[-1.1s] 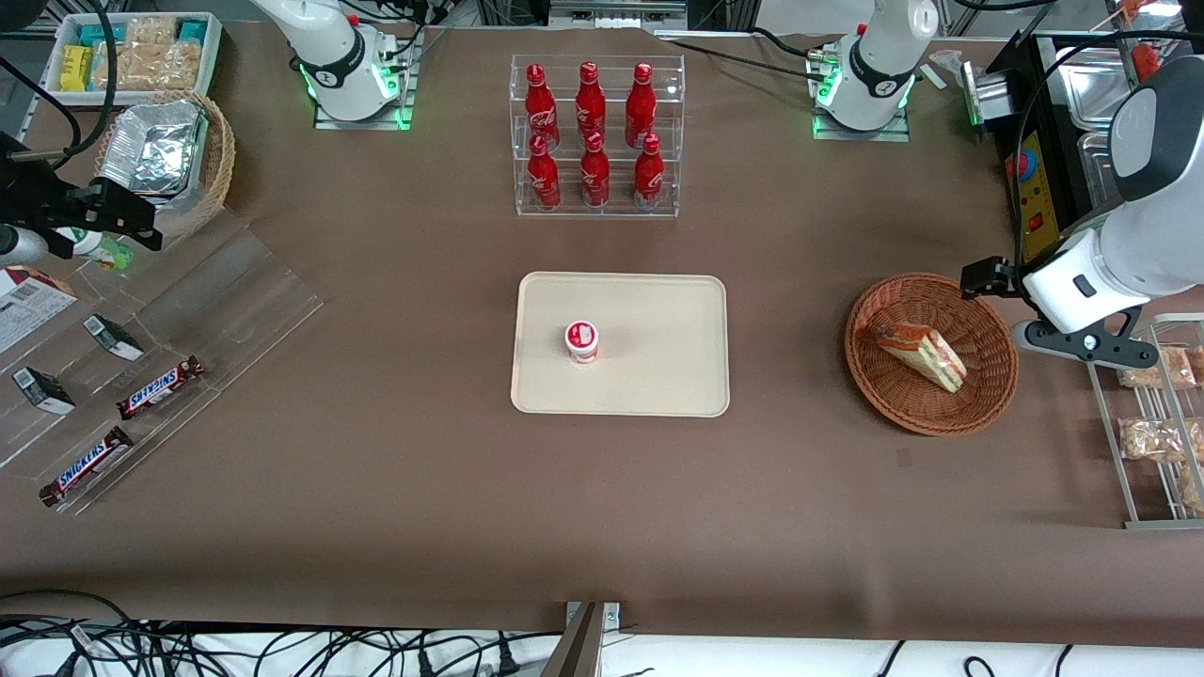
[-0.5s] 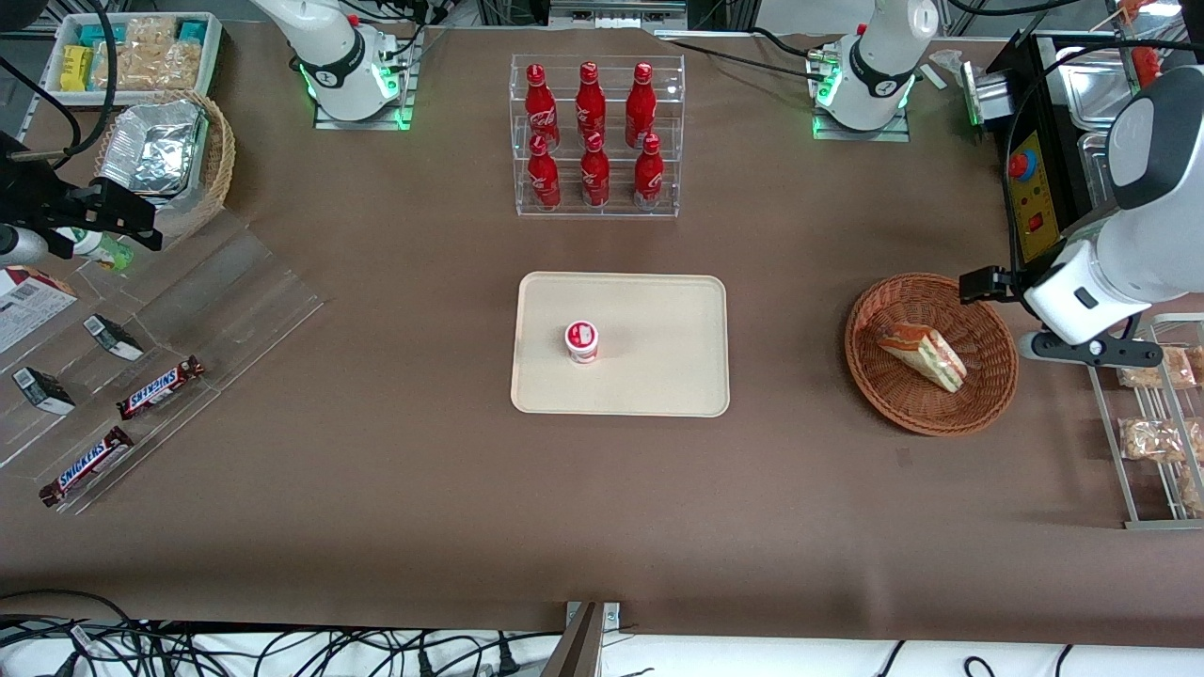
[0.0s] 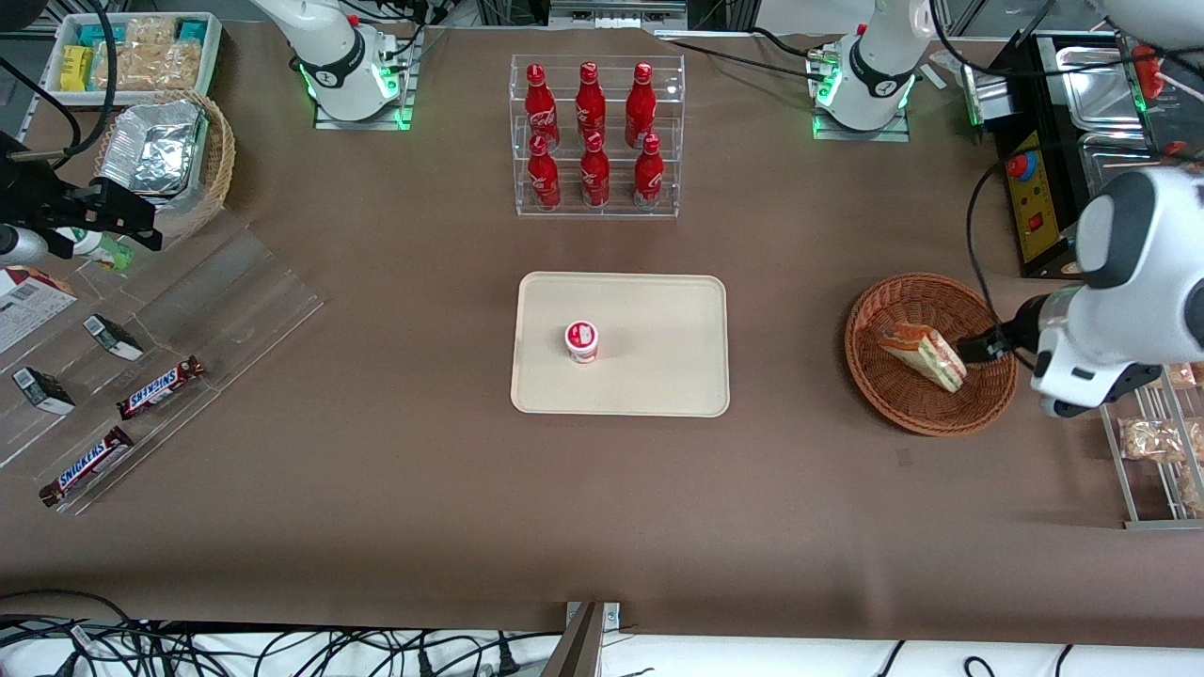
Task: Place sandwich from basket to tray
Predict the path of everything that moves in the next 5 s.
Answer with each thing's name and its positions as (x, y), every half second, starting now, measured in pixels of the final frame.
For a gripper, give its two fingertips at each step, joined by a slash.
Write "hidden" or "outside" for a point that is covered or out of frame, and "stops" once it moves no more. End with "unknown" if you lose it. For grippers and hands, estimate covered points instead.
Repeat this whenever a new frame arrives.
wrapped triangular sandwich: (924, 355) (924, 355) (924, 355) (924, 355) (925, 352) (922, 334) (867, 311) (767, 318) (683, 319) (670, 335) (666, 335)
gripper: (963, 346)/(1020, 318) (932, 381)/(972, 342) (917, 376)/(952, 336) (911, 366)/(942, 328) (915, 354)/(927, 339) (926, 329)/(944, 318) (860, 301)/(884, 295) (752, 271)/(775, 270) (667, 285)/(687, 283) (659, 312)/(678, 310) (655, 318)/(674, 315)

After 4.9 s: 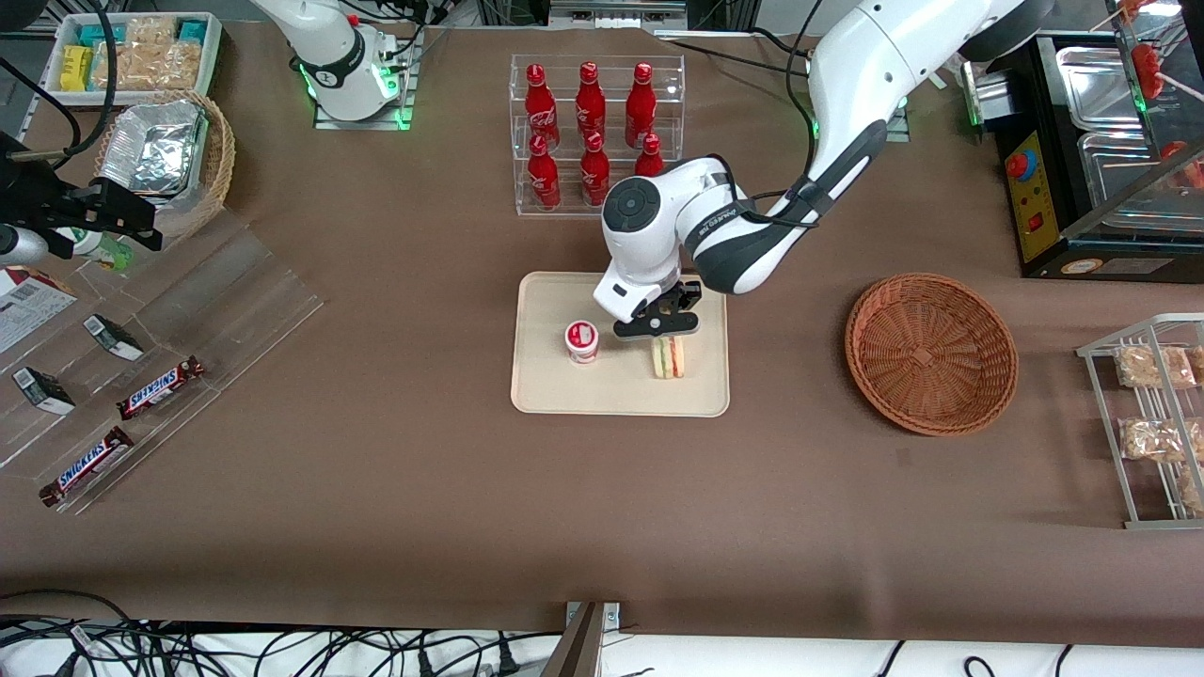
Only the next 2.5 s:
gripper: (655, 317)/(673, 315) (653, 318)/(677, 315) (635, 328)/(686, 319) (668, 342)/(723, 323) (719, 344)/(779, 323) (810, 341)/(876, 329)

